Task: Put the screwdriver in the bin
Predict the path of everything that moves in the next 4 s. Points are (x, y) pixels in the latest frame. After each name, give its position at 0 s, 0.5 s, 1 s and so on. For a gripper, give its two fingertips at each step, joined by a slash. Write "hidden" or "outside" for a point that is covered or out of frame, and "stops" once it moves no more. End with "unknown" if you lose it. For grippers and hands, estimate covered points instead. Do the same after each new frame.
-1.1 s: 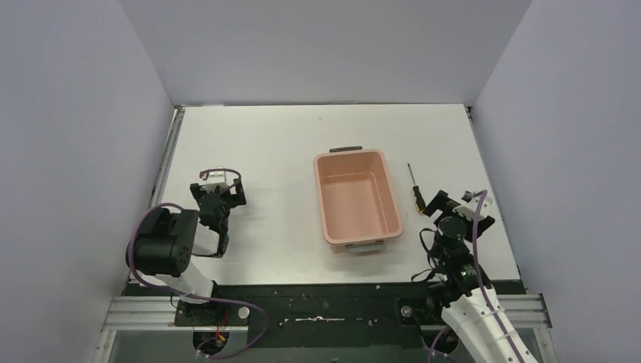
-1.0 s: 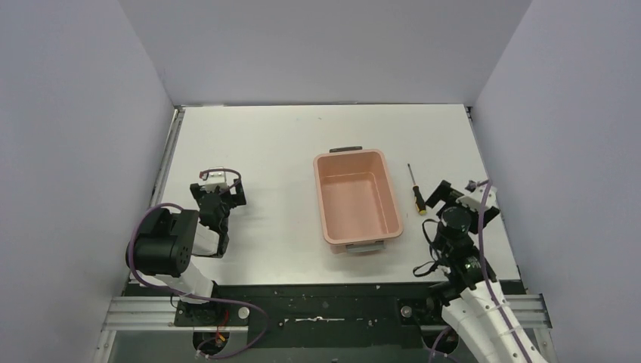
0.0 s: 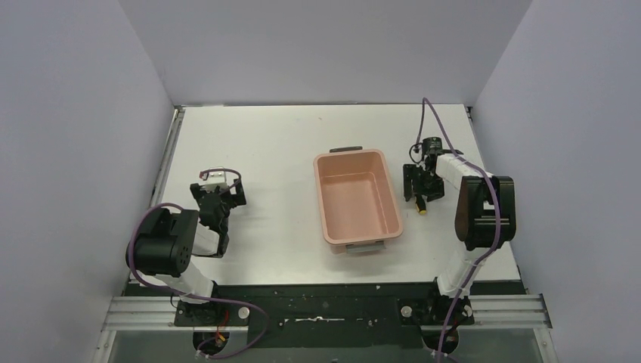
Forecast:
black and yellow screwdriver: (416, 190) (414, 185) (361, 171) hidden hidden (359, 214) stops
right gripper: (408, 198)/(437, 198) (411, 192)/(419, 192) (359, 180)/(366, 180) (351, 225)/(360, 224) (356, 230)/(365, 228) (336, 206)/(373, 201) (381, 190)/(428, 193) (423, 184)/(473, 198) (423, 194)/(472, 208)

